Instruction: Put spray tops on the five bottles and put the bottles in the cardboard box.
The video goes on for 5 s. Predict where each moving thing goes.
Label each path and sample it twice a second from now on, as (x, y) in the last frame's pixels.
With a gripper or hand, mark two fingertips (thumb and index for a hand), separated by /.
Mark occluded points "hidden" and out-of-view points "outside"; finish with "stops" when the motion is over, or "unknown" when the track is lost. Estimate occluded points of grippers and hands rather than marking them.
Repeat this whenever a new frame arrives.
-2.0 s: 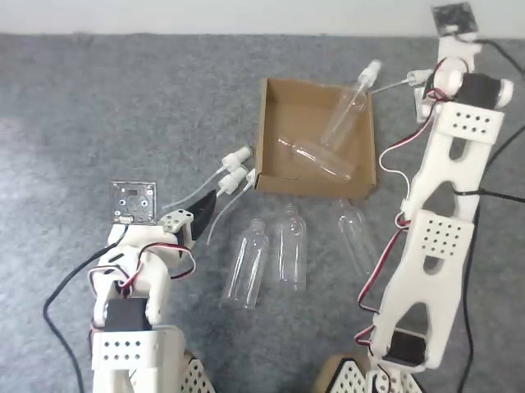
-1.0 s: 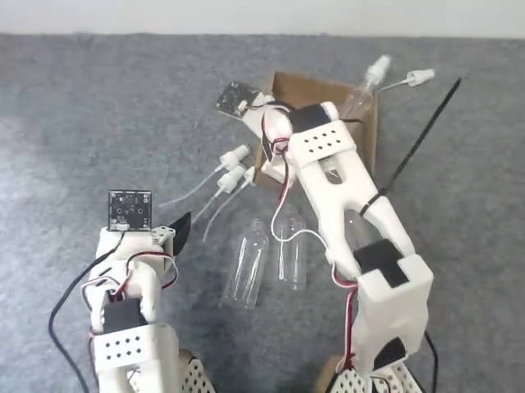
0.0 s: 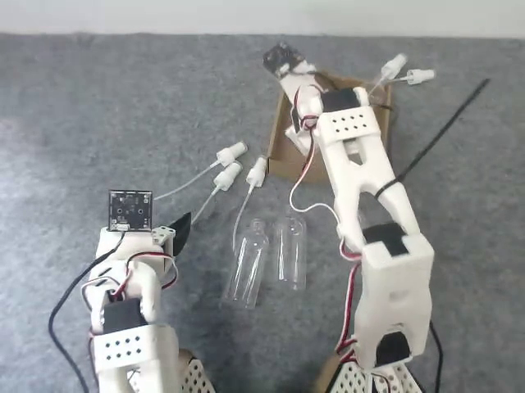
cardboard box: (330, 131) (330, 134) (330, 136) (331, 139) (332, 142) stops
clear plastic bottle: (359, 108) (355, 111) (352, 113) (348, 115) (349, 119) (350, 121) (350, 121) (350, 121) (350, 121) hidden hidden
white spray top: (378, 82) (368, 81) (358, 80) (348, 79) hidden hidden (354, 84) (354, 84) hidden (350, 84) (346, 84)
right robot gripper: (309, 141)/(326, 129) (308, 149)/(326, 136) (308, 158)/(326, 144) (307, 166)/(326, 151) (332, 148)/(351, 133) (368, 156)/(386, 142) (404, 187)/(424, 176) (383, 157)/(408, 145) (338, 126)/(366, 118) (337, 132)/(360, 127) (348, 125)/(368, 120)

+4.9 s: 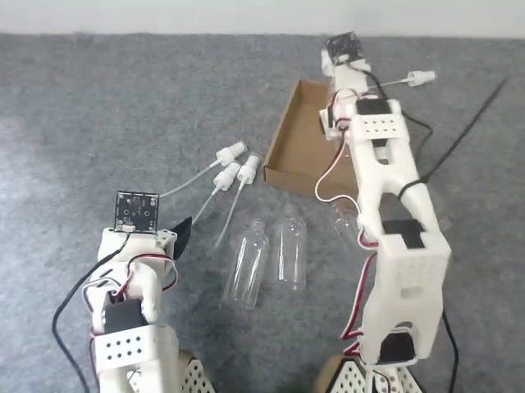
white spray top: (336, 82) (388, 95) (457, 157) (443, 193) stops
left robot gripper: (139, 215)/(192, 217) (139, 215)/(192, 217) (139, 215)/(192, 217) (139, 215)/(192, 217) (139, 215)/(192, 217) (141, 215)/(195, 218) (144, 215)/(199, 218) (143, 215)/(199, 217) (138, 216)/(200, 210) (139, 224)/(203, 221) (139, 224)/(203, 221)
right robot gripper: (337, 123)/(358, 118) (389, 132)/(410, 126) (450, 205)/(472, 201) (446, 252)/(468, 249) (445, 255)/(473, 251) (461, 218)/(498, 214) (452, 211)/(489, 206) (408, 250)/(444, 242) (386, 265)/(420, 254) (386, 259)/(415, 251) (386, 259)/(415, 251)

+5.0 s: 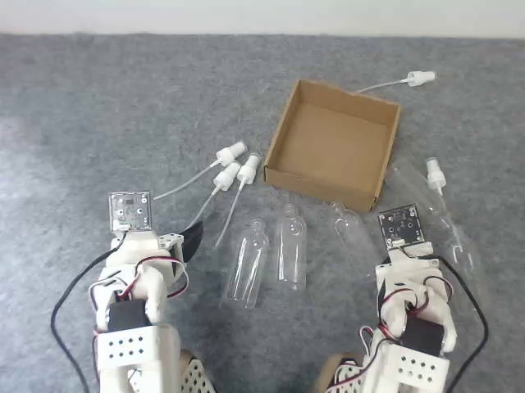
cardboard box: (332, 144) (332, 144) (332, 144) (332, 144) (332, 144) (332, 144) (332, 144) (332, 144) (324, 145) stops
white spray top: (402, 82) (402, 82) (402, 82) (402, 82) (402, 82) (402, 82) (402, 82) (402, 82) (402, 82) (414, 80) (225, 166)
human hand: outside outside outside outside outside outside outside (375, 143)/(400, 105) (368, 142)/(383, 90) (427, 90)/(428, 69) (250, 148)/(223, 145)

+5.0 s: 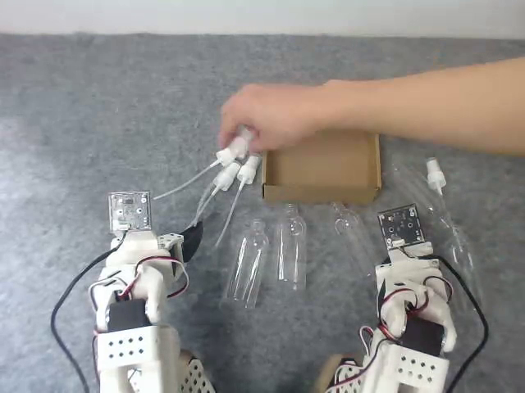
clear plastic bottle: (421, 190) (424, 192) (431, 203) (407, 224) (406, 224) (404, 225) (402, 225) (398, 224) stops
clear plastic bottle: (466, 265) (466, 265) (468, 265) (467, 265) (466, 266) (465, 266) (460, 264) (443, 248) (436, 242) stops
white spray top: (444, 196) (444, 194) (444, 185) (431, 185) (358, 194) (284, 203) (225, 210) stops
human hand: (250, 148)/(223, 145) (418, 138)/(424, 123) (414, 184)/(430, 169) (425, 224)/(427, 210) (439, 231)/(448, 217) (454, 237)/(469, 224) (466, 242)/(486, 229) outside outside outside outside

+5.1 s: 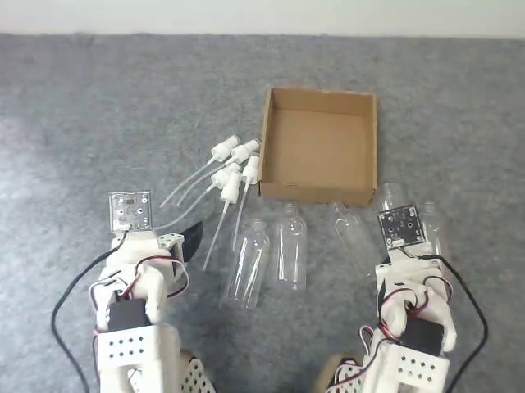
right robot gripper: (386, 259)/(415, 251) (386, 259)/(415, 251) (386, 259)/(415, 251) (386, 259)/(415, 251) (386, 259)/(415, 251) (386, 259)/(415, 251) (386, 259)/(415, 251) (386, 259)/(415, 251) (388, 260)/(418, 252) (393, 261)/(423, 254) (402, 254)/(431, 247)

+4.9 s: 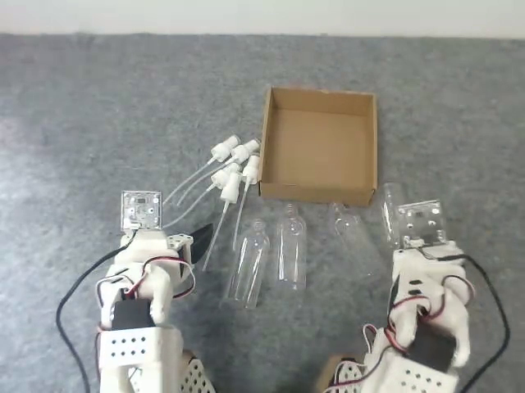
white spray top: (205, 165) (205, 165) (205, 165) (205, 165) (205, 165) (205, 165) (205, 165) (200, 164) (185, 163) hidden hidden
left robot gripper: (148, 224)/(212, 223) (148, 224)/(212, 223) (148, 224)/(212, 223) (152, 203)/(216, 212) (155, 181)/(219, 200) (167, 157)/(224, 181) (191, 129)/(231, 150) (195, 138)/(227, 154) (189, 131)/(203, 140) (157, 88)/(174, 93) (135, 80)/(157, 82)
right robot gripper: (397, 262)/(427, 255) (421, 221)/(451, 214) (418, 231)/(446, 221) (422, 237)/(450, 226) (425, 243)/(453, 231) (425, 251)/(455, 235) (420, 259)/(455, 238) (420, 259)/(455, 238) (421, 245)/(454, 226) (425, 179)/(450, 167) (275, 188)/(297, 170)

